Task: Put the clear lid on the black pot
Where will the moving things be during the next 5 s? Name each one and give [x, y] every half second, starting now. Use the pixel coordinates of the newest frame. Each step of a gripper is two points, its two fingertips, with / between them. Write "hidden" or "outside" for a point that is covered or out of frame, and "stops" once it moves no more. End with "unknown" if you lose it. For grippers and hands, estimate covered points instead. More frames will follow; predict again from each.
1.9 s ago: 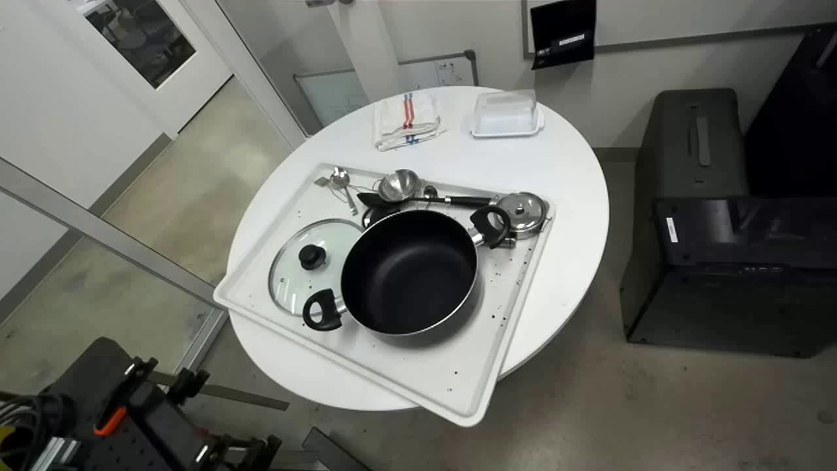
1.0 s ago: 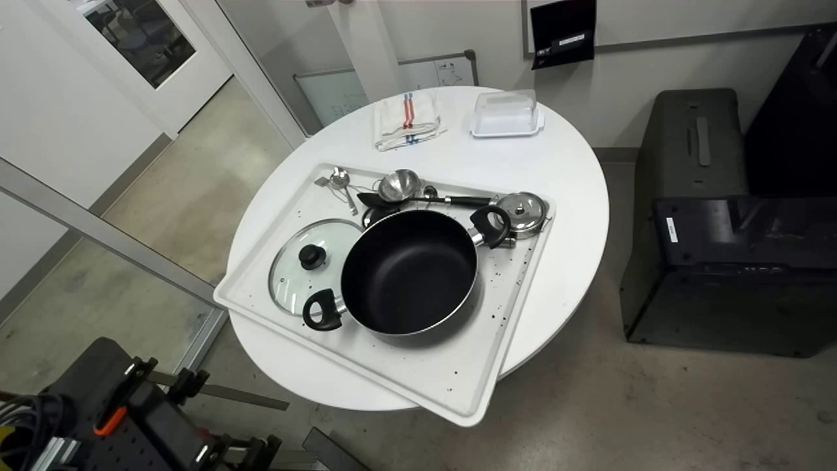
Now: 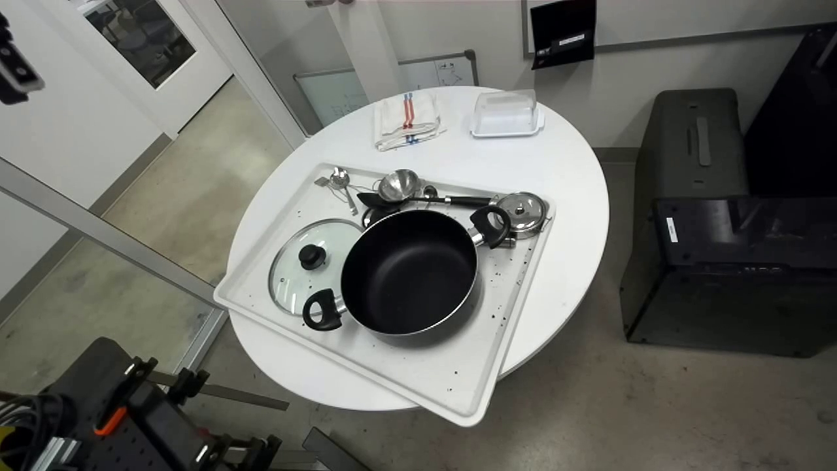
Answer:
gripper: [35, 86]/[23, 100] [146, 153]/[119, 155] [208, 195]/[176, 193] [251, 215]/[219, 211] [288, 237]/[256, 231] [299, 255]/[267, 249] [307, 258]/[276, 253] [318, 262]/[288, 257] [319, 260]/[301, 257] [318, 257]/[302, 254] [307, 251]/[290, 248]

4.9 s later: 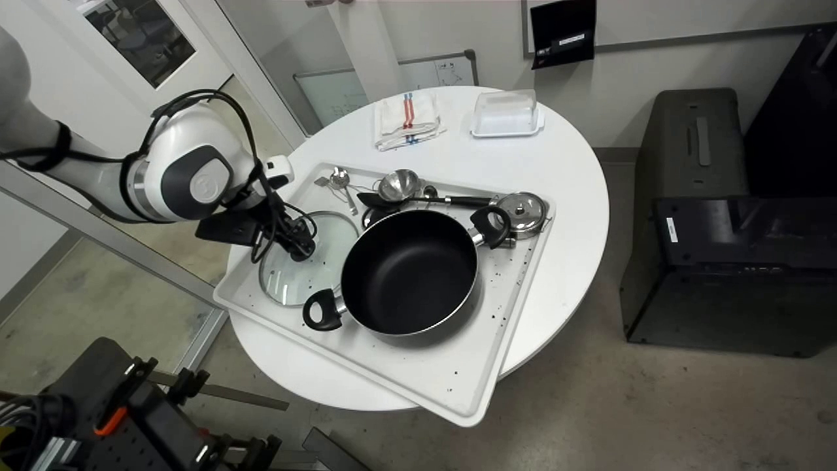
clear glass lid with black knob: [310, 259] [299, 239] [294, 219] [304, 207] [328, 207] [353, 215] [376, 224] [388, 238] [400, 251] [404, 258] [406, 263]
gripper: [309, 253]/[293, 250] [295, 233]/[278, 231] [292, 213]/[274, 210] [300, 197]/[282, 194] [325, 199]/[308, 193] [352, 203]/[336, 194] [372, 219]/[355, 209] [385, 238]/[369, 226] [397, 246]/[381, 233] [403, 255]/[386, 242] [403, 256]/[386, 244]

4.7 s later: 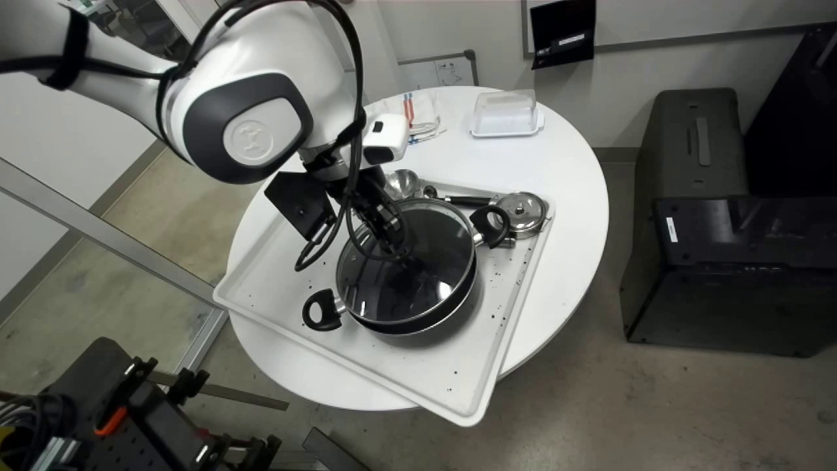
clear glass lid with black knob: [405, 260] [407, 264] [408, 268] [409, 272] [407, 272] [404, 264] [406, 266] [408, 268] [410, 271] [413, 276] [415, 279]
gripper: [403, 255]/[386, 242] [403, 257]/[386, 244] [405, 262]/[389, 249] [407, 267]/[391, 253] [403, 269]/[388, 254] [404, 262]/[389, 245] [406, 262]/[390, 246] [406, 265]/[390, 248] [410, 270]/[393, 253] [413, 274]/[395, 258] [416, 277]/[397, 261]

